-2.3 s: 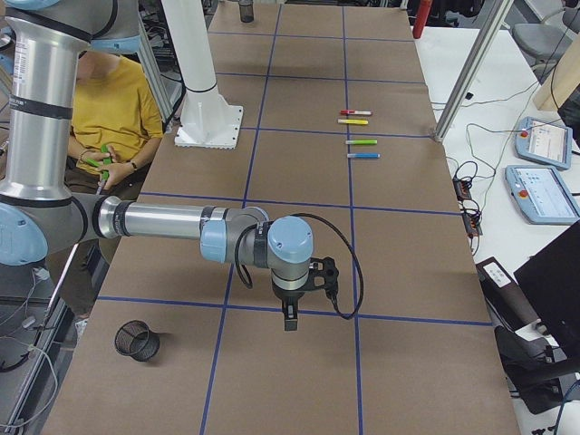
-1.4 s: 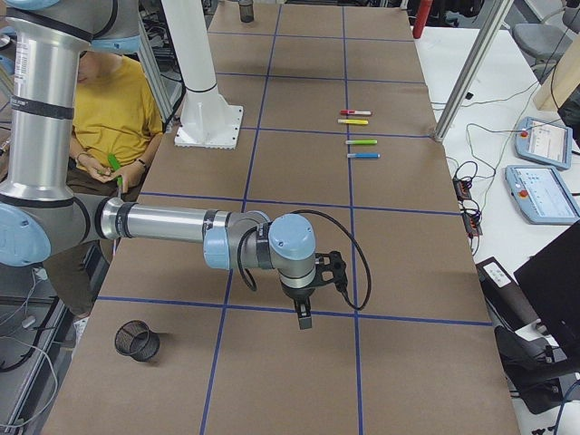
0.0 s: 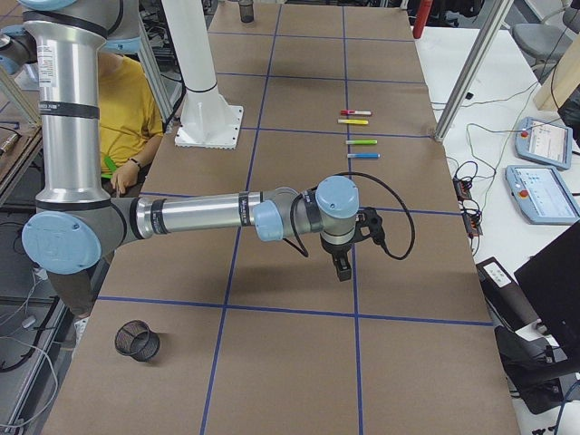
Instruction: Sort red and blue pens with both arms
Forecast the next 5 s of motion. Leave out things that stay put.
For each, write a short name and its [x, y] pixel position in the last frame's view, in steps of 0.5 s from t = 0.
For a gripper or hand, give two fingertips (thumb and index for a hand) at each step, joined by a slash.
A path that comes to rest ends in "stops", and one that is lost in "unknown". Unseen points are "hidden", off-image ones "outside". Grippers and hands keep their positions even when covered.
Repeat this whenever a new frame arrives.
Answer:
robot's left gripper: outside/[327, 4] [334, 25]/[330, 29] [335, 53]/[333, 58] [338, 77]/[337, 85] [346, 95]/[347, 106] [345, 100]/[346, 113] [342, 106]/[343, 114] stops
robot's right gripper: [332, 244]/[341, 273] [341, 219]/[348, 246] [343, 199]/[348, 223] [342, 185]/[345, 207] stops

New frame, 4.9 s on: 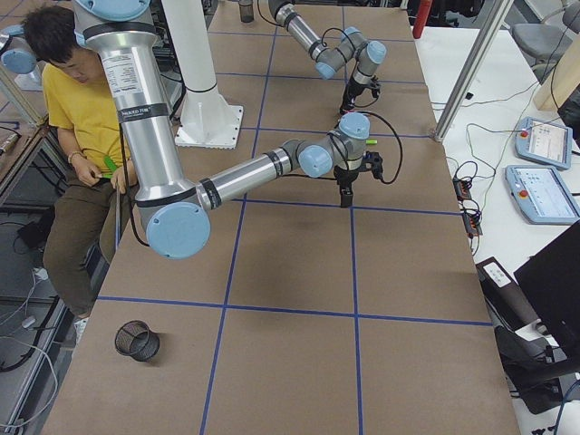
red-capped white pen: [355, 112] [356, 110] [357, 107] [344, 90] [336, 89] [332, 97] stops
hand on the left: [100, 175]/[96, 183] [99, 173]/[97, 181] [98, 170]/[99, 179] [99, 172]/[99, 180] [92, 176]/[91, 183] [81, 181]/[78, 188] [75, 177]/[71, 185] [69, 172]/[65, 182] [67, 167]/[61, 176] [72, 161]/[60, 169] [73, 160]/[59, 168]
robot's left gripper: [340, 109]/[341, 112] [340, 108]/[340, 110] [338, 98]/[338, 100] [324, 79]/[324, 81] [312, 57]/[312, 57] [315, 62]/[314, 65] [320, 78]/[317, 87] [321, 88]/[319, 94] [321, 90]/[320, 96] stops

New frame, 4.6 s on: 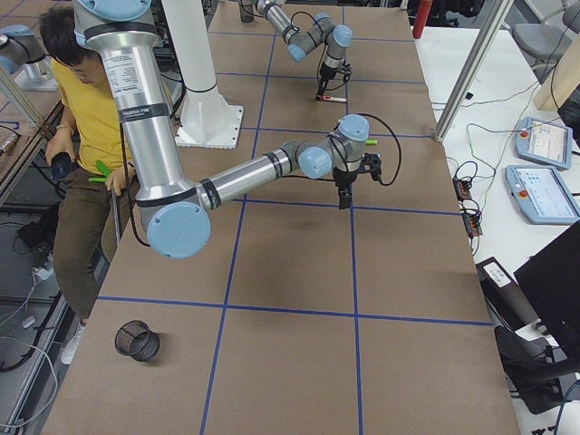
red-capped white pen: [331, 99] [331, 99] [331, 99] [331, 99] [328, 86] [325, 73] hidden hidden hidden hidden hidden
hand on the left: [73, 160]/[60, 167] [73, 161]/[59, 168] [72, 162]/[57, 170] [71, 163]/[56, 172] [71, 166]/[60, 176] [71, 168]/[64, 180] [78, 171]/[73, 182] [90, 172]/[85, 183] [102, 174]/[97, 184] [104, 176]/[100, 185] [99, 178]/[97, 187]
robot's left gripper: [318, 93]/[316, 99] [318, 94]/[316, 99] [318, 94]/[316, 99] [317, 95]/[317, 98] [319, 93]/[318, 95] [316, 75]/[315, 77] [301, 48]/[299, 50] [285, 24]/[283, 26] outside outside outside

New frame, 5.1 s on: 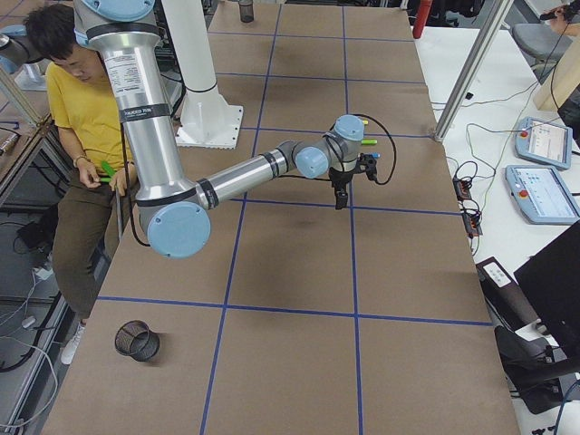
robot's right gripper: [333, 188]/[337, 208] [330, 189]/[335, 209] [328, 189]/[333, 210] [328, 189]/[333, 209] [328, 189]/[332, 210] [328, 189]/[332, 210] [328, 189]/[332, 209] [328, 188]/[333, 208] [329, 186]/[334, 207] [331, 181]/[336, 201] [336, 160]/[339, 180]

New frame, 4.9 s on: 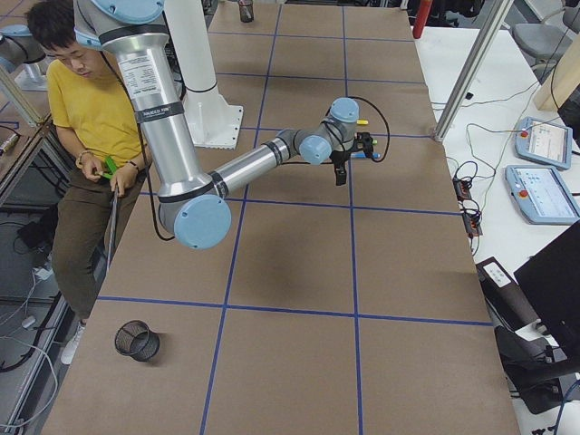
robot's right gripper: [335, 164]/[339, 184] [347, 151]/[349, 169] [357, 140]/[356, 155] [356, 142]/[355, 156] [346, 148]/[346, 157] [345, 151]/[345, 159] [345, 154]/[345, 160] [345, 155]/[345, 159] [347, 153]/[348, 155] [352, 144]/[352, 146] [353, 149]/[354, 152]

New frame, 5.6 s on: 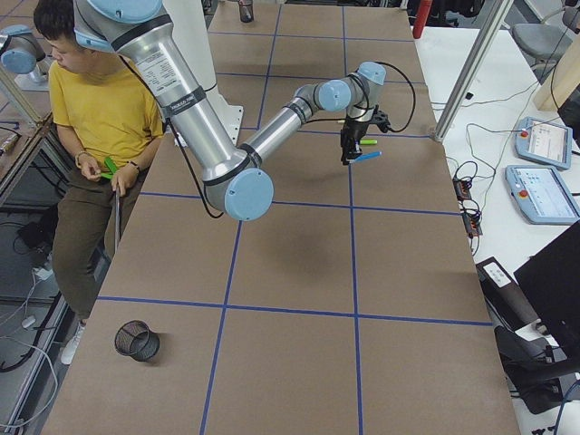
blue pen: [364, 157] [355, 163] [329, 185] [279, 220] [215, 255] [151, 291] [126, 320] [119, 327] [116, 330] [115, 335] [114, 340]
robot's right gripper: [343, 162]/[344, 165] [328, 171]/[330, 174] [296, 202]/[299, 205] [246, 241]/[249, 244] [174, 276]/[176, 280] [121, 291]/[123, 296] [90, 320]/[91, 326] [81, 332]/[81, 338] [81, 330]/[81, 336] [80, 337]/[81, 343] [78, 341]/[78, 348]

